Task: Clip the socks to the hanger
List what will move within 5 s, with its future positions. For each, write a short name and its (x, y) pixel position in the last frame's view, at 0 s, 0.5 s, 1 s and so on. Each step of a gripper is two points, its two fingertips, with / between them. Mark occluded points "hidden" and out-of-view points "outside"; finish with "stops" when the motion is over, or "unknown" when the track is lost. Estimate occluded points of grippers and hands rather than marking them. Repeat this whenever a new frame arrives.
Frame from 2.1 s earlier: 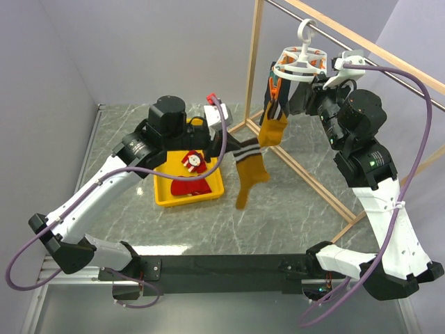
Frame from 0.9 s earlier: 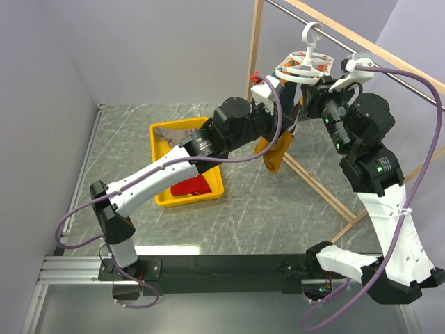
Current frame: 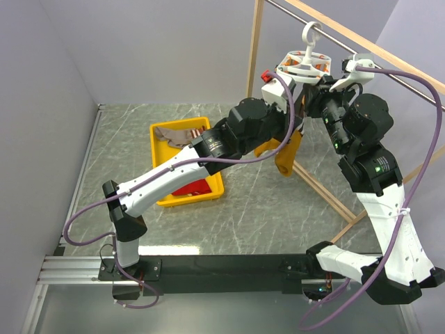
mustard sock with striped cuff: (291, 143) (292, 143) (293, 144) (293, 145) (293, 145) (292, 144) (291, 147) (290, 150) (290, 152) (290, 152) (292, 148)
mustard sock with striped cuff: (274, 131) (278, 128) (277, 127) (277, 127) (274, 131) (273, 129) (271, 131) (268, 133) (266, 135) stops
dark navy sock: (287, 98) (287, 98) (287, 98) (287, 98) (286, 97) (286, 97) (284, 95) (280, 91) (278, 91) stops
grey sock: (307, 98) (307, 98) (307, 98) (307, 98) (307, 97) (307, 97) (305, 93) (302, 89) stops
robot's left gripper: (301, 119)/(301, 119) (302, 118)/(302, 118) (303, 118)/(303, 118) (304, 113)/(304, 113) (301, 111)/(301, 111) (301, 109)/(301, 109) (300, 108)/(300, 108) (295, 113)/(298, 115) (238, 120)/(259, 126) (164, 141)/(187, 138) (172, 150)/(192, 147)
robot's right gripper: (307, 83)/(313, 83) (306, 84)/(312, 83) (306, 85)/(312, 84) (305, 85)/(311, 85) (305, 86)/(311, 86) (306, 86)/(312, 85) (300, 83)/(320, 83) (301, 92)/(322, 93) (321, 131)/(343, 134) (292, 165)/(313, 169) (284, 164)/(306, 167)

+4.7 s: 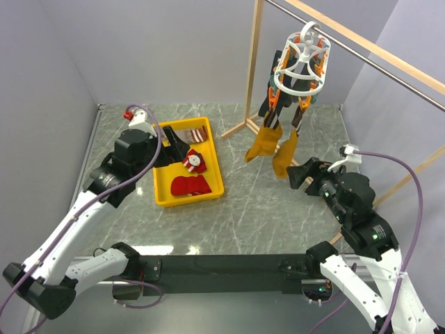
mustard sock with striped cuff: (288, 148) (295, 147) (294, 143) (274, 131) (254, 118) (248, 104) stops
white clip hanger: (302, 63) (303, 64) (302, 63) (298, 61) (294, 58) stops
mustard sock with striped cuff: (265, 138) (268, 137) (266, 133) (255, 125) (243, 118) (244, 100) (247, 94) stops
dark navy sock: (275, 90) (275, 91) (276, 93) (279, 96) (283, 99) (290, 98) (293, 96) stops
grey sock: (301, 86) (300, 87) (302, 89) (308, 94) (314, 98) (316, 101) stops
robot's left gripper: (166, 150)/(187, 145) (183, 136)/(202, 136) (203, 99)/(221, 104) (215, 86)/(232, 94) (228, 78)/(245, 87) (243, 82)/(259, 86) (246, 79)/(262, 81) (249, 77)/(264, 80) (258, 77)/(272, 79) stops
robot's right gripper: (288, 166)/(309, 170) (293, 143)/(316, 149) (321, 108)/(343, 120) (310, 93)/(331, 103) (290, 82)/(310, 90) (278, 81)/(299, 86) (280, 81)/(298, 85) (277, 82)/(294, 84) (275, 83)/(291, 84) stops

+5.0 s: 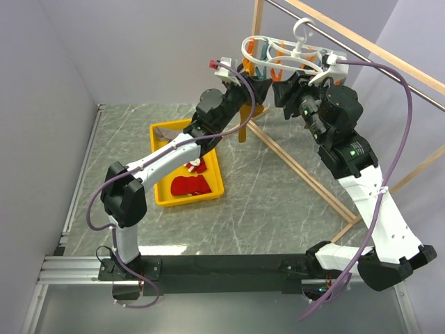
mustard sock with striped cuff: (248, 95) (246, 96) (244, 96) (244, 95) (241, 96) (239, 97) (239, 96) (238, 94) (239, 94) (241, 95) (243, 93)
dark navy sock: (293, 98) (292, 98) (291, 98) (291, 98) (283, 98) (276, 97) (276, 96) (276, 95) (279, 94) (282, 94) (286, 94)
grey sock: (315, 104) (315, 104) (314, 104) (313, 104) (307, 104) (301, 105) (301, 103) (301, 102) (305, 101) (310, 100) (311, 101)
robot's left gripper: (260, 77)/(271, 79) (260, 79)/(268, 81) (264, 81)/(270, 82) (265, 78)/(267, 79) (263, 79)/(266, 80) (263, 83)/(266, 84) (264, 86)/(267, 87) (264, 87)/(265, 88) (269, 94)/(273, 95) (253, 87)/(263, 90) (258, 75)/(269, 79)
robot's right gripper: (275, 82)/(289, 83) (269, 81)/(283, 82) (268, 74)/(281, 75) (262, 71)/(274, 71) (257, 64)/(270, 65) (260, 68)/(272, 70) (258, 68)/(272, 71) (262, 63)/(274, 67) (265, 66)/(269, 67) (266, 70)/(273, 71) (267, 66)/(274, 67)

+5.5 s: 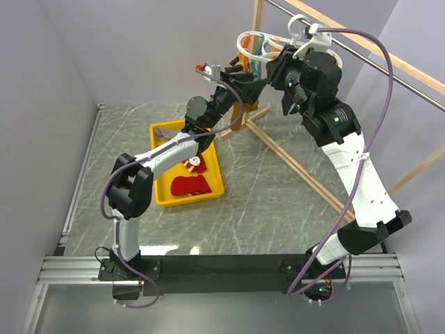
mustard sock with striped cuff: (245, 97) (243, 96) (243, 98) (247, 105) (249, 107) (250, 106) (248, 103) (245, 101) (242, 99) (240, 98) (241, 95)
mustard sock with striped cuff: (245, 90) (246, 90) (246, 90) (240, 96) (241, 99) (243, 99) (243, 98) (242, 96) (245, 94) (249, 93) (249, 91)
dark navy sock: (290, 93) (290, 94) (288, 94) (276, 96) (277, 98) (283, 99) (286, 99) (288, 98) (291, 97) (291, 97) (289, 93)
grey sock: (311, 102) (310, 102) (310, 103) (302, 103) (303, 103) (309, 102) (310, 102) (310, 102) (310, 103) stops
robot's left gripper: (256, 74)/(266, 79) (261, 74)/(265, 77) (257, 74)/(260, 76) (262, 76)/(266, 77) (257, 81)/(261, 83) (257, 83)/(261, 84) (254, 85)/(257, 86) (257, 91)/(259, 92) (257, 91)/(259, 92) (237, 78)/(248, 82) (240, 74)/(245, 77)
robot's right gripper: (269, 63)/(276, 64) (268, 63)/(275, 64) (266, 63)/(273, 64) (256, 66)/(267, 67) (258, 69)/(269, 71) (257, 69)/(270, 72) (252, 68)/(265, 73) (252, 68)/(263, 72) (249, 71)/(260, 73) (257, 68)/(269, 70) (265, 66)/(277, 68)

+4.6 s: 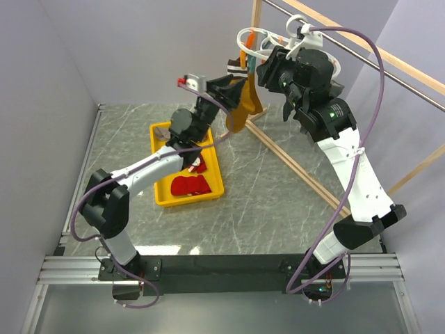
mustard sock with striped cuff: (239, 97) (241, 95) (244, 96) (242, 95) (239, 94) (240, 95) (241, 90) (245, 90) (248, 101) stops
mustard sock with striped cuff: (250, 93) (248, 91) (245, 89) (245, 89) (246, 89) (246, 89) (243, 88) (237, 89) (236, 94) stops
dark navy sock: (291, 97) (289, 93) (289, 93) (288, 94) (289, 96) (289, 94) (287, 97) (281, 98) (274, 98) (274, 99) (275, 94)
grey sock: (309, 106) (309, 105) (308, 106) (307, 109) (306, 113) (307, 110) (306, 112) (303, 110) (299, 108) (299, 109) (299, 105)
robot's left gripper: (233, 76)/(245, 80) (241, 76)/(246, 78) (248, 72)/(250, 75) (251, 74)/(252, 76) (254, 68)/(254, 71) (255, 69)/(255, 71) (253, 73)/(254, 74) (258, 63)/(261, 64) (260, 67)/(263, 69) stops
robot's right gripper: (259, 68)/(271, 70) (266, 65)/(277, 68) (267, 64)/(279, 67) (268, 64)/(280, 67) (268, 64)/(280, 67) (269, 64)/(281, 66) (264, 64)/(276, 66) (253, 64)/(267, 64) (255, 61)/(269, 59) (253, 62)/(266, 60) (250, 64)/(264, 60)

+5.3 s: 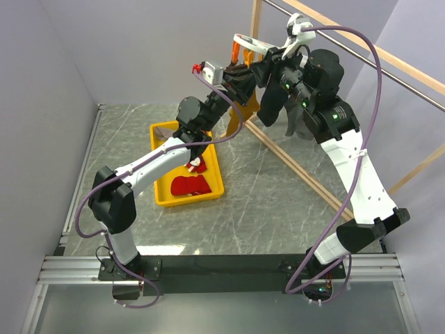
white clip hanger: (280, 53) (280, 52) (280, 52) (278, 52) (277, 51) (276, 50) (274, 49) stops
mustard sock with striped cuff: (236, 94) (233, 91) (233, 92) (231, 93) stops
dark navy sock: (273, 99) (273, 95) (277, 96) (275, 96) (271, 95) (268, 93) (265, 90) stops
grey sock: (298, 113) (296, 102) (300, 104) (298, 103) (295, 102) (291, 99) (289, 94) (287, 92) stops
robot's left gripper: (259, 69)/(262, 71) (258, 69)/(261, 71) (244, 70)/(258, 79) (187, 97)/(202, 98) (173, 140)/(187, 133) (173, 153)/(186, 148) (177, 145)/(190, 140) (186, 150)/(200, 148) (187, 135)/(197, 142) (188, 139)/(194, 149) (192, 132)/(198, 140)

